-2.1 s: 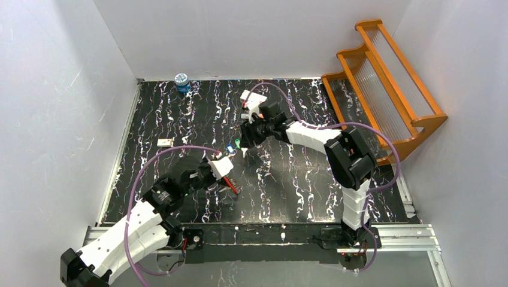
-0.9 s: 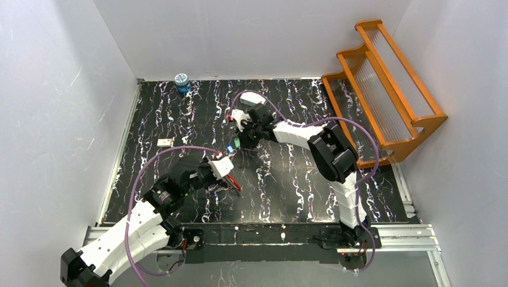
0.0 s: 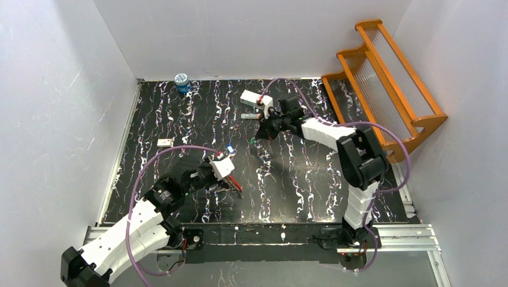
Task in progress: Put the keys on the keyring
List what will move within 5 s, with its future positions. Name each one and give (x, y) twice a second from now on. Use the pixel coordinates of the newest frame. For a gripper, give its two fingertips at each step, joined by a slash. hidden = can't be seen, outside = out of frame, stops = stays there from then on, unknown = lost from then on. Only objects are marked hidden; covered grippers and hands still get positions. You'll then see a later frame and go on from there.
large keyring with red grip: (233, 184) (248, 189) (238, 183) (217, 191) (216, 196) (229, 197) (241, 199) (245, 197) (245, 187) (249, 183) (250, 184)
green-headed key: (252, 142) (268, 137) (271, 141) (274, 142) (275, 146) (273, 152) (271, 161) (266, 173) (263, 171) (258, 174) (256, 175)
robot's left gripper: (222, 169)/(222, 169) (238, 177)/(238, 177) (233, 167)/(233, 167) (205, 166)/(205, 166) (210, 177)/(210, 177) (237, 181)/(237, 181) (244, 179)/(244, 179) (245, 177)/(245, 177) (243, 171)/(243, 171) (246, 170)/(246, 170) (248, 169)/(248, 169)
robot's right gripper: (255, 137)/(255, 137) (269, 134)/(269, 134) (275, 135)/(275, 135) (277, 139)/(277, 139) (276, 139)/(276, 139) (278, 143)/(278, 143) (273, 155)/(273, 155) (267, 169)/(267, 169) (263, 170)/(263, 170) (257, 172)/(257, 172) (255, 172)/(255, 172)

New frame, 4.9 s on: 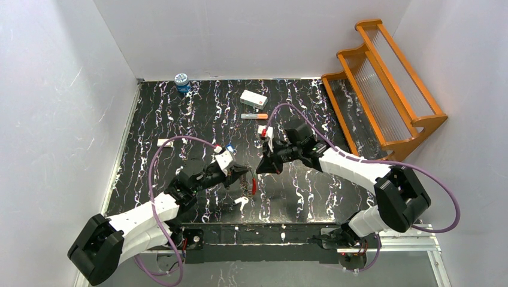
large keyring with red grip: (250, 184) (248, 186) (248, 187) (248, 187) (248, 187) (248, 187) (248, 188) (248, 189) (249, 191) stops
robot's right gripper: (256, 172)/(256, 172) (251, 177)/(251, 177) (254, 171)/(254, 171) (253, 173)/(253, 173) (250, 172)/(250, 172) (251, 170)/(251, 170) (252, 170)/(252, 169) (252, 175)/(257, 154) (256, 180)/(258, 156) (252, 179)/(252, 169) (251, 181)/(250, 175)

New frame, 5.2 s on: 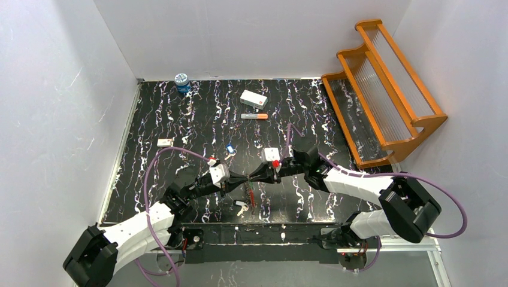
large keyring with red grip: (250, 194) (251, 195) (250, 196) (246, 197) (243, 200) (242, 201) (242, 200) (241, 199) (243, 198) stops
robot's left gripper: (248, 178)/(248, 178) (248, 178)/(248, 179) (248, 175)/(250, 180) (251, 178)/(253, 183) (255, 185)/(256, 189) (255, 185)/(255, 187) (255, 187)/(255, 187) (254, 183)/(254, 183) (250, 180)/(250, 180) stops
robot's right gripper: (250, 180)/(249, 176) (249, 177)/(249, 177) (257, 175)/(257, 175) (263, 183)/(263, 183) (257, 187)/(257, 187) (256, 188)/(256, 188) (256, 188)/(256, 188) (253, 186)/(254, 169) (257, 182)/(258, 168) (255, 183)/(255, 176) (254, 180)/(254, 180)

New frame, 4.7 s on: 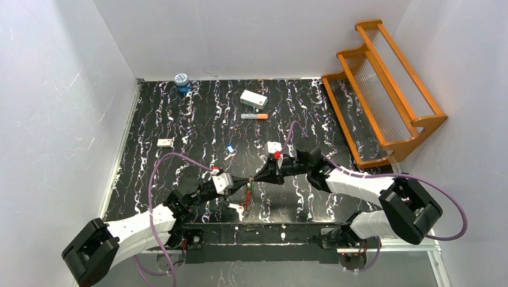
green-headed key: (250, 186) (249, 186) (250, 187) (251, 188) (251, 187) (254, 189) (257, 190) stops

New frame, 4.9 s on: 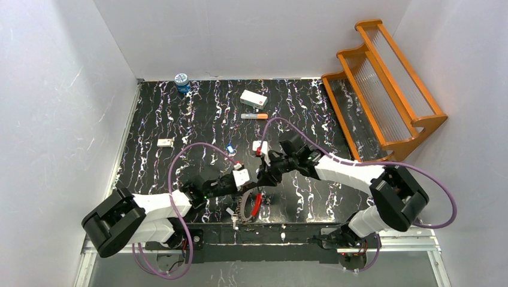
robot's left gripper: (257, 185)/(257, 185) (254, 184)/(254, 184) (255, 181)/(255, 181) (254, 180)/(254, 180) (250, 177)/(253, 182) (251, 179)/(254, 184) (256, 185)/(257, 189) (257, 189)/(257, 189) (256, 186)/(256, 186) (253, 184)/(253, 184) (253, 183)/(253, 183)
robot's right gripper: (256, 185)/(257, 178) (258, 184)/(259, 172) (256, 183)/(255, 176) (255, 180)/(255, 180) (257, 182)/(257, 182) (260, 187)/(260, 187) (258, 189)/(258, 189) (258, 190)/(258, 190) (256, 187)/(256, 180) stops

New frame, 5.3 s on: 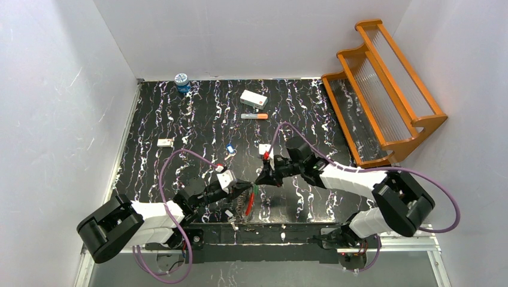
robot's right gripper: (255, 183)/(255, 183) (255, 189)/(256, 179) (254, 185)/(254, 178) (253, 184)/(253, 183) (255, 182)/(255, 182) (259, 187)/(259, 187) (258, 190)/(258, 190) (257, 191)/(257, 191) (257, 191)/(257, 189) (260, 179)/(261, 171) (259, 181)/(258, 171)

